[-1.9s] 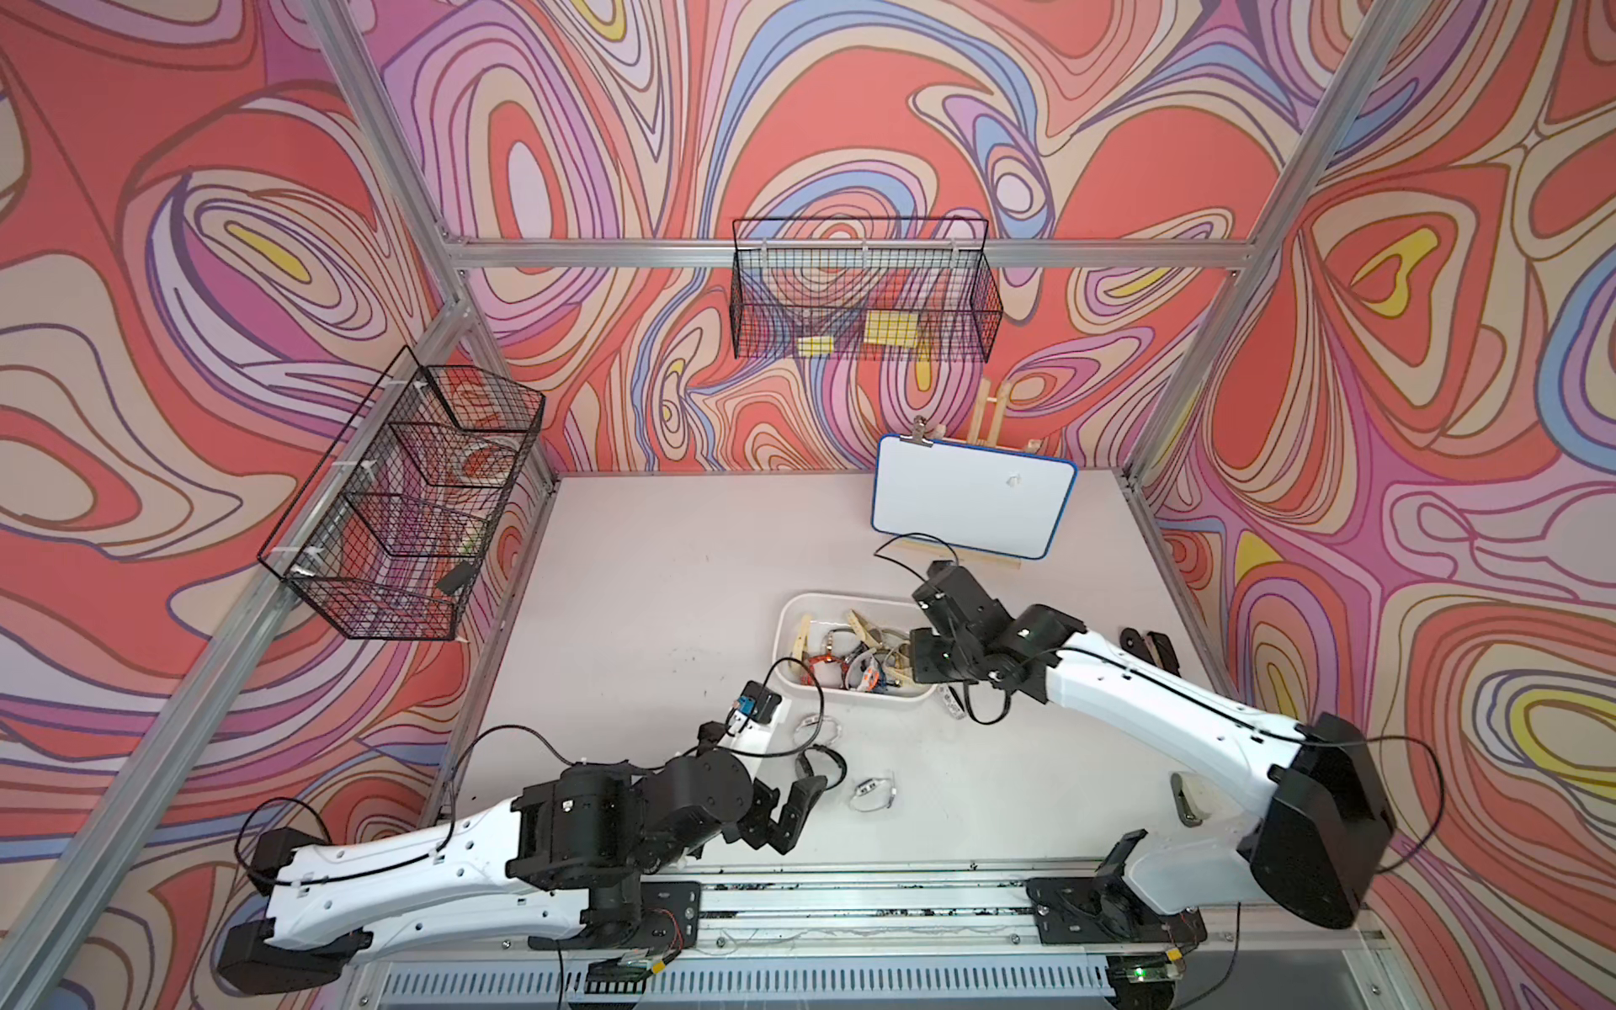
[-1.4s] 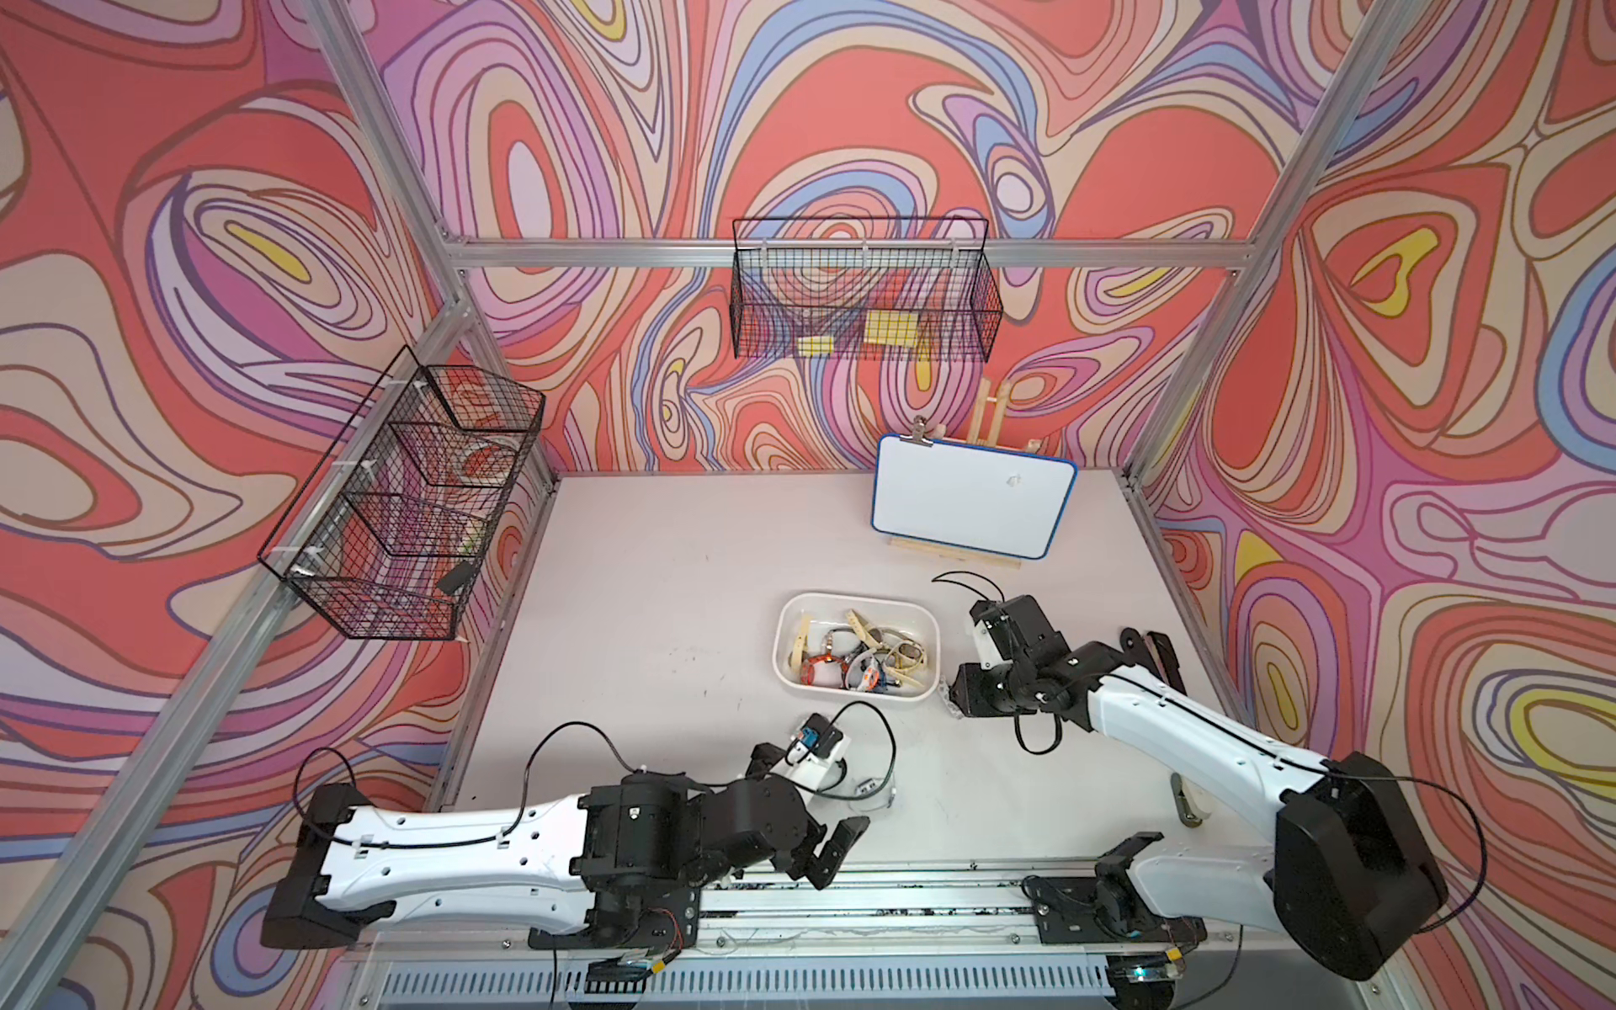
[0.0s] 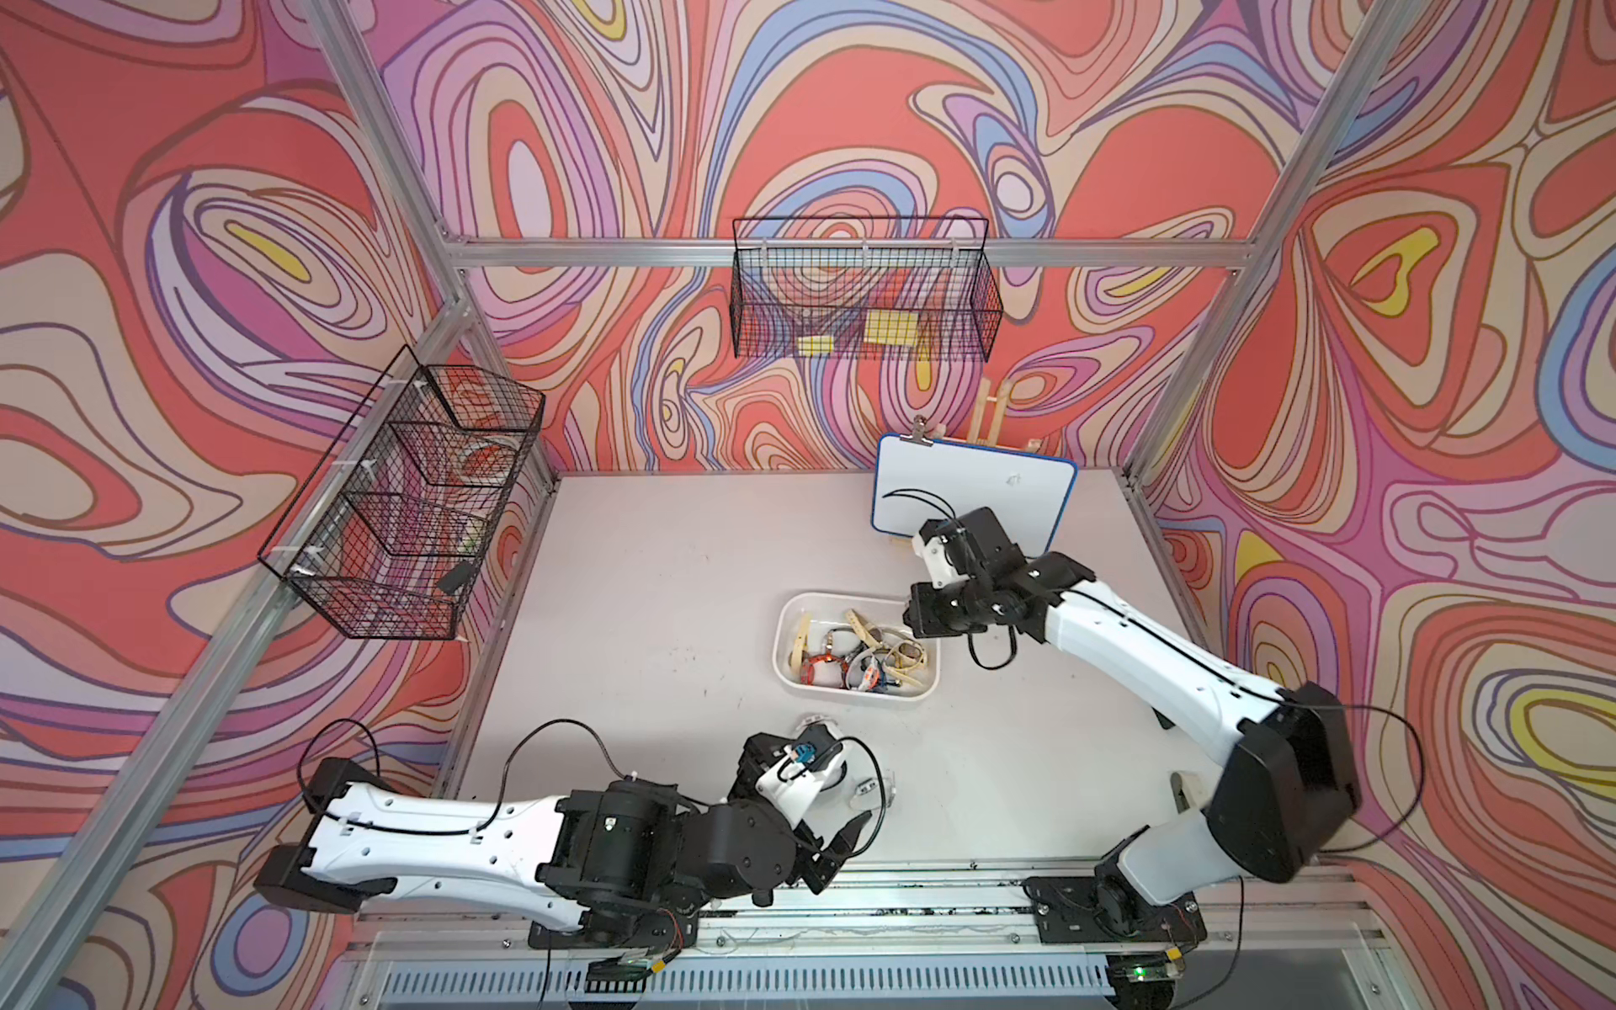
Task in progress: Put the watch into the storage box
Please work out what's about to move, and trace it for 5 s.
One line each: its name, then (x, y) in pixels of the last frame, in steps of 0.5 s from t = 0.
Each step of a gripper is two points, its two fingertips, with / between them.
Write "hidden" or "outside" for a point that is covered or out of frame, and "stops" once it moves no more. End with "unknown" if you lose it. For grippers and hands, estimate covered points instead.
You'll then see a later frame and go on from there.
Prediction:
small silver watch: (912, 629) (880, 645) (869, 651) (869, 651) (869, 651) (869, 651) (869, 651) (869, 651) (869, 651) (869, 651) hidden
robot's left gripper: (810, 747)/(869, 818) (790, 741)/(850, 808) (789, 742)/(849, 808) (774, 740)/(837, 800) (759, 762)/(822, 798) (826, 797)/(874, 832) (855, 780)/(896, 812) (854, 773)/(884, 800) (866, 781)/(878, 794) (865, 771)/(873, 778) (863, 667)/(873, 672)
robot's right gripper: (904, 620)/(908, 620) (864, 637)/(868, 636) (867, 641)/(873, 639) (852, 619)/(905, 605) (897, 749)/(945, 727) (941, 800)/(989, 791) (949, 805)/(999, 796) (954, 807)/(1005, 798) (955, 806)/(1008, 797) (952, 799)/(1005, 787) (937, 754)/(992, 733)

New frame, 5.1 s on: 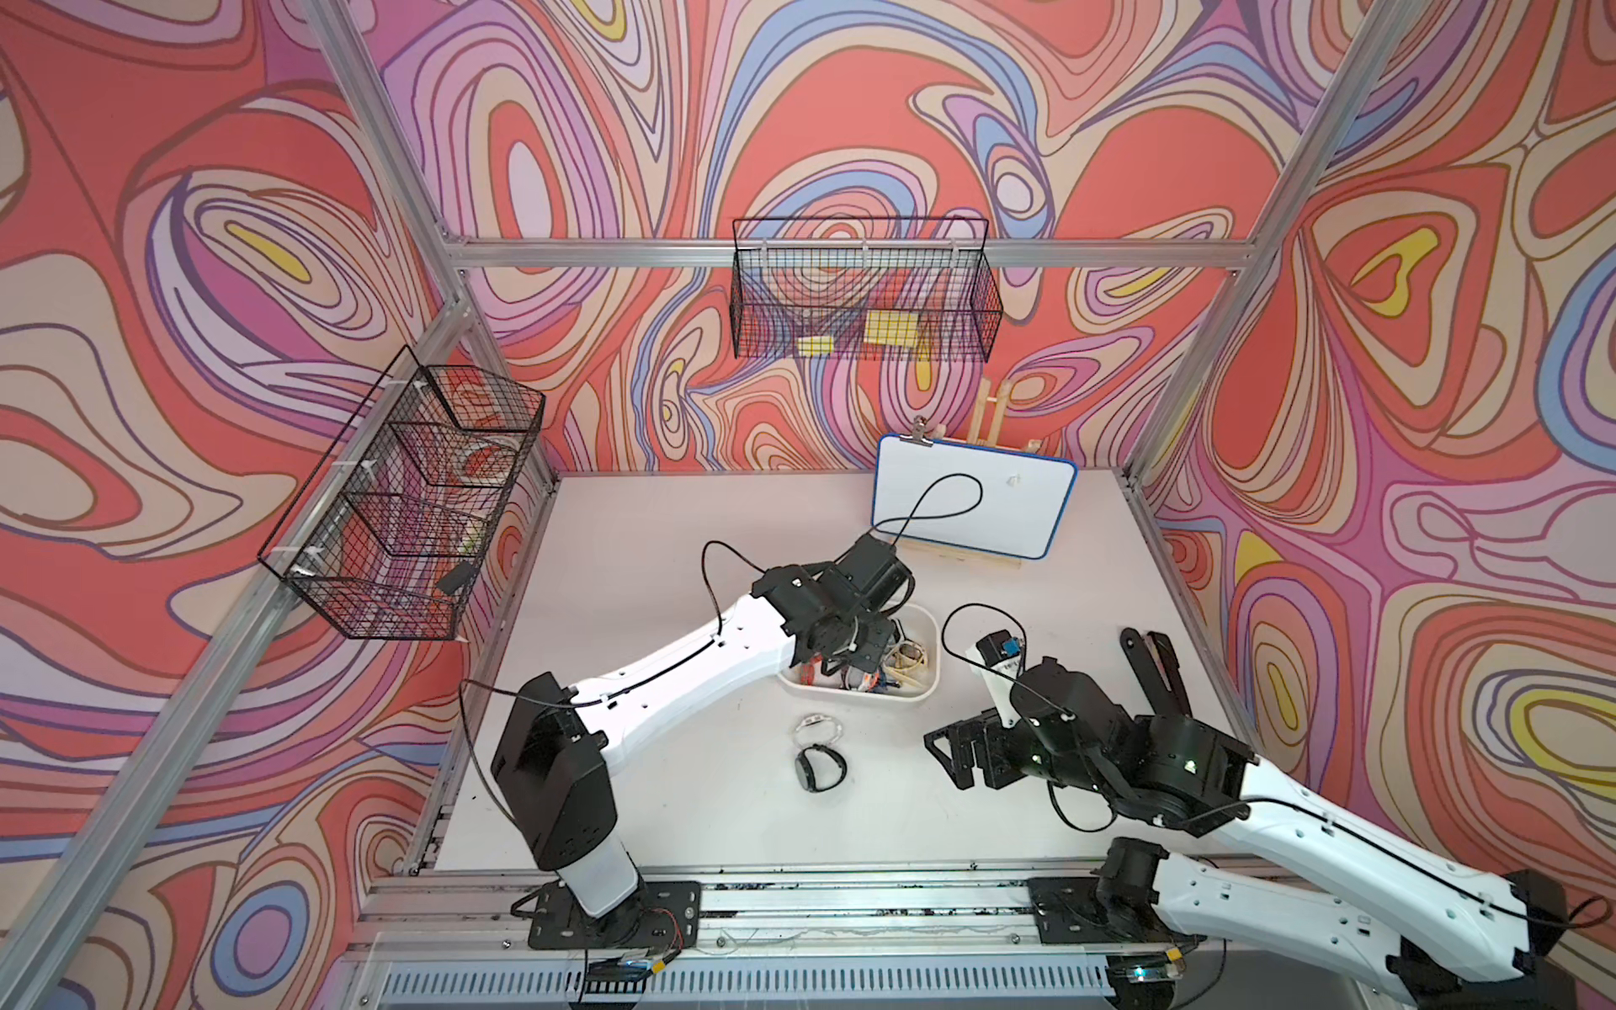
black watch: (821, 768) (821, 768) (821, 768) (821, 768) (821, 768) (821, 768) (821, 768) (821, 765) (821, 755) (825, 680) (830, 618)
robot's left gripper: (857, 636)/(866, 640) (827, 634)/(836, 638) (819, 636)/(827, 640) (828, 619)/(836, 624) (819, 613)/(847, 628) (788, 595)/(829, 612) (728, 722)/(775, 744) (724, 756)/(782, 787) (708, 748)/(768, 778) stops
robot's right gripper: (926, 740)/(984, 718) (885, 712)/(942, 687) (879, 708)/(933, 683) (884, 721)/(938, 696) (886, 720)/(940, 696) (880, 717)/(935, 696) (838, 753)/(877, 737) (828, 767)/(857, 755) (837, 763)/(839, 762) (836, 676)/(840, 675) (847, 630)/(851, 629)

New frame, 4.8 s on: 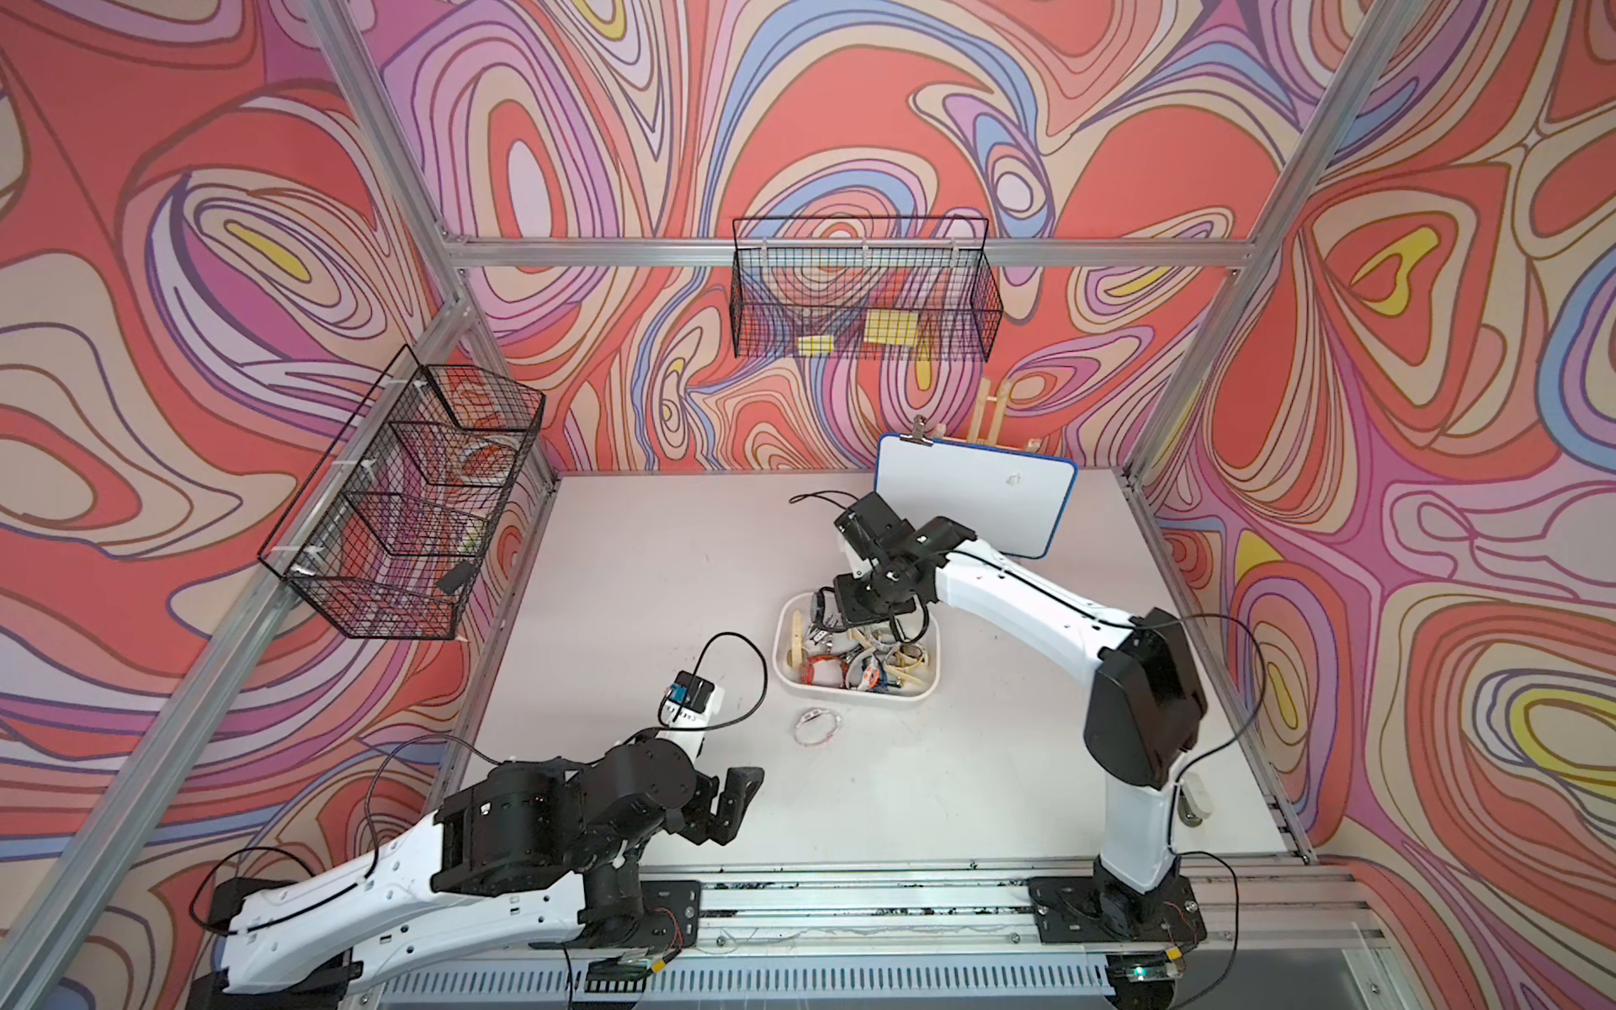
black watch: (831, 609) (828, 629) (818, 631) stops
robot's right gripper: (848, 614)/(851, 614) (845, 632)/(848, 632) (830, 636)/(834, 635) (830, 651)/(855, 644) (810, 614)/(826, 610) (803, 631)/(815, 628) (811, 633)/(823, 631) (802, 614)/(819, 611) stops

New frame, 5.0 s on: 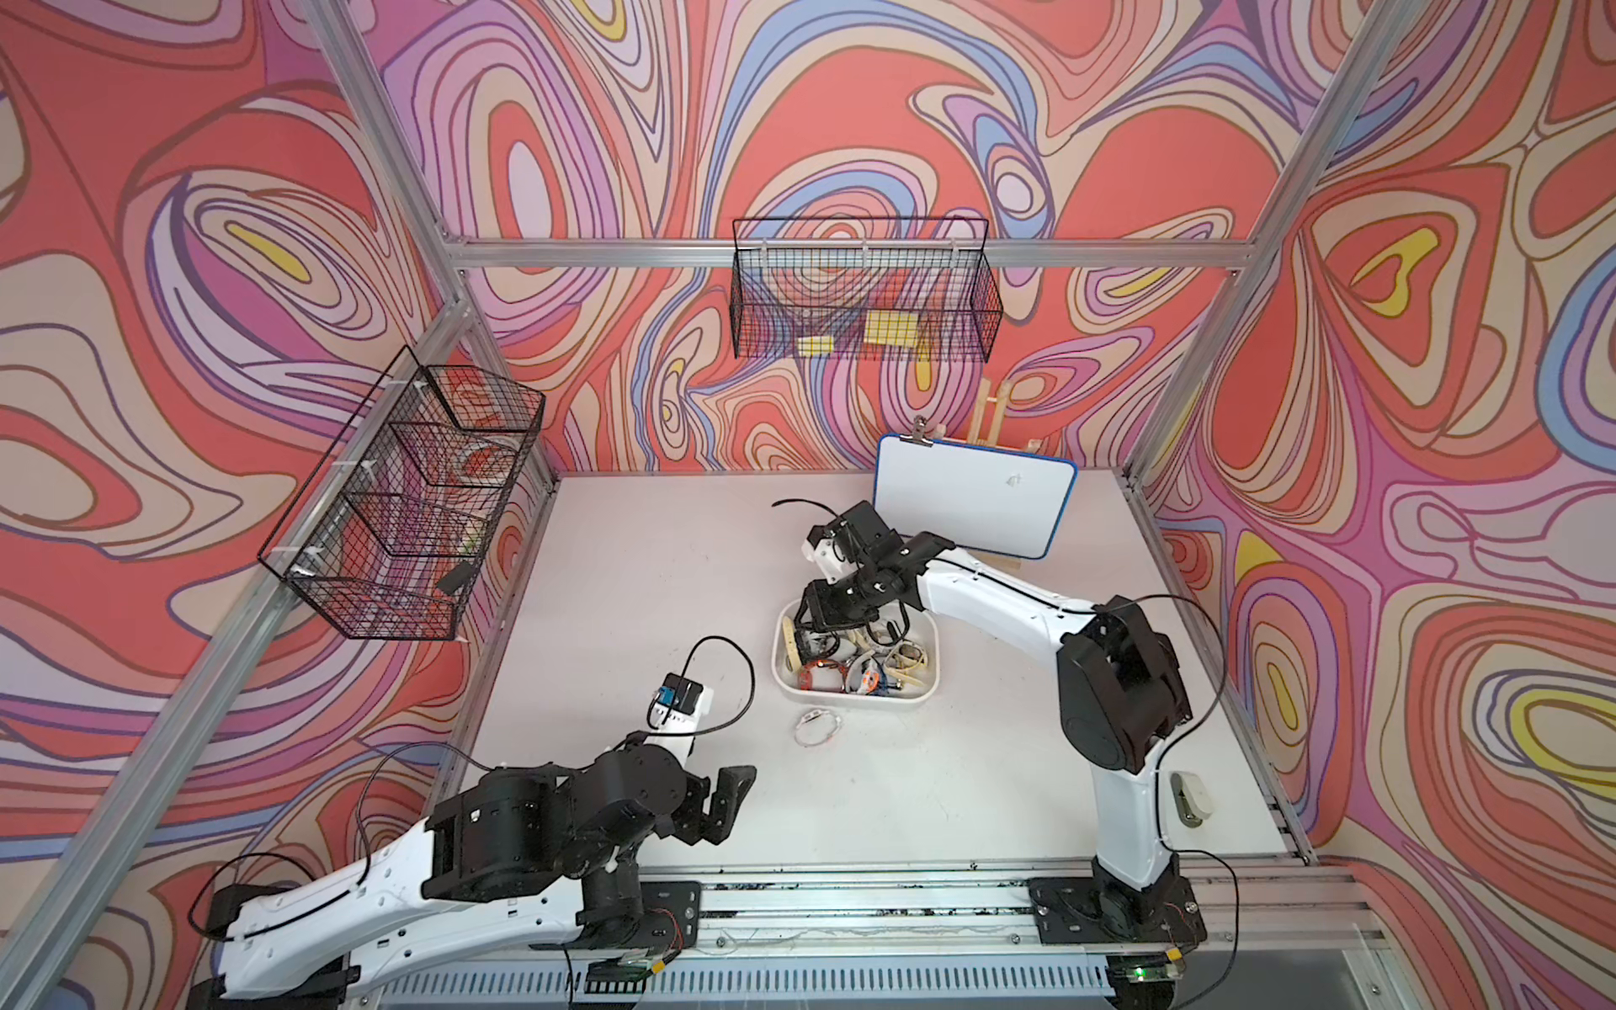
pale pink watch: (816, 727) (816, 727) (816, 727) (816, 727) (811, 741) (811, 742) (811, 745) (815, 747) (868, 648) (887, 624) (895, 625)
robot's right gripper: (795, 623)/(814, 621) (811, 706)/(833, 700) (824, 724)/(843, 720) (831, 730)/(846, 727) (827, 727)/(830, 726) (822, 726)/(838, 723) (819, 738)/(838, 735) (823, 737)/(826, 736) (867, 623)/(870, 623) (883, 619)/(886, 619) (903, 618)/(906, 618)

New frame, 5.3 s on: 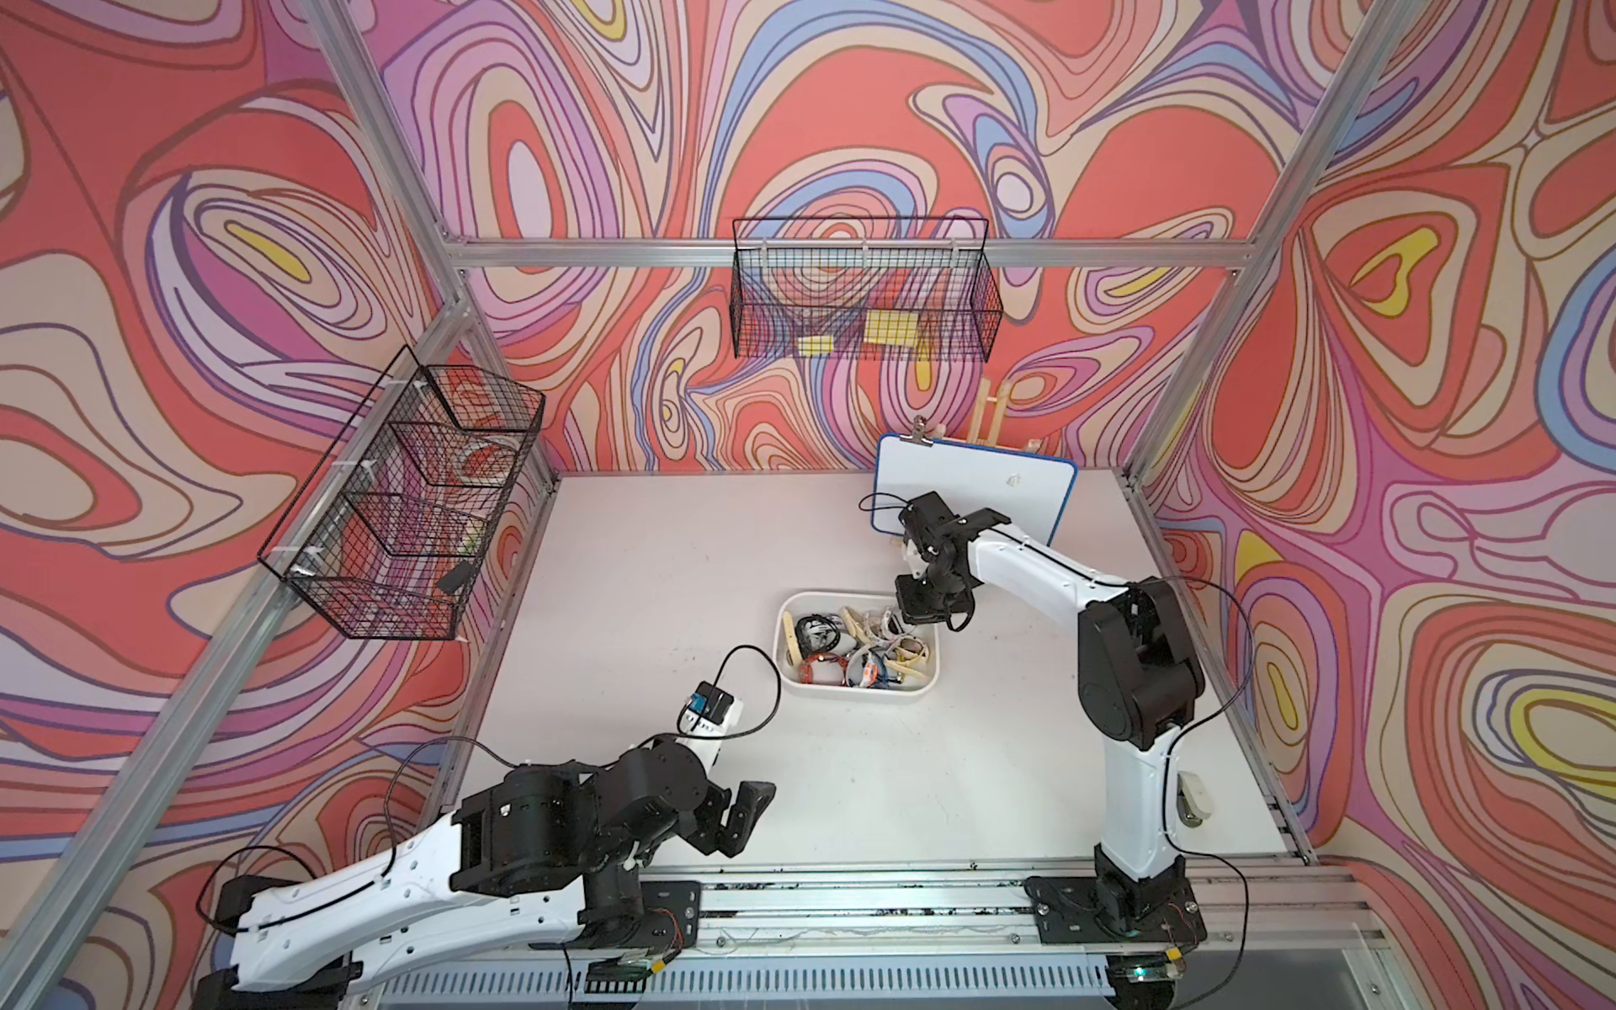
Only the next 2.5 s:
robot's left gripper: (718, 757)/(774, 792) (718, 757)/(774, 792) (718, 755)/(776, 791) (672, 703)/(746, 724) (611, 656)/(683, 639) (594, 630)/(661, 620)
robot's right gripper: (913, 621)/(916, 620) (921, 619)/(933, 619) (913, 588)/(935, 589) (957, 595)/(1019, 598) (1045, 617)/(1111, 636) (1032, 596)/(1096, 608)

